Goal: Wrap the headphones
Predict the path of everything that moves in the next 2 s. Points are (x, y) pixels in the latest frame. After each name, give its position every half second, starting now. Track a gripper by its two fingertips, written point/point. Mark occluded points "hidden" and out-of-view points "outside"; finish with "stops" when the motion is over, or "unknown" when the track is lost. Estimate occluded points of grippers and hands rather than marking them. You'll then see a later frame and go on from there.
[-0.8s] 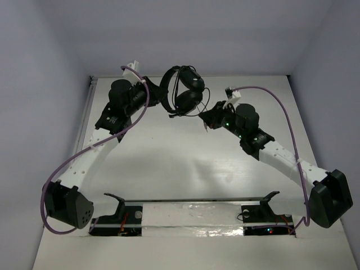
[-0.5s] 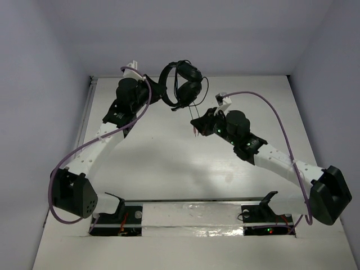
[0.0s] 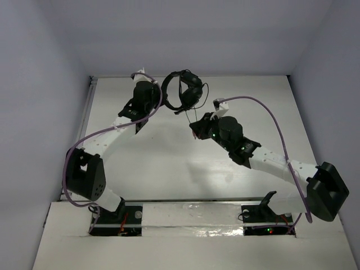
black wired headphones: (182, 92) (189, 107) (195, 116) stops
robot's left gripper: (164, 95)/(166, 94) (175, 118)/(177, 117) (177, 119)/(179, 118) (172, 117)/(181, 115) (156, 94)/(176, 88)
robot's right gripper: (190, 125)/(190, 125) (195, 139)/(195, 139) (196, 144)/(207, 144) (216, 130)/(219, 130) (231, 114)/(249, 116)

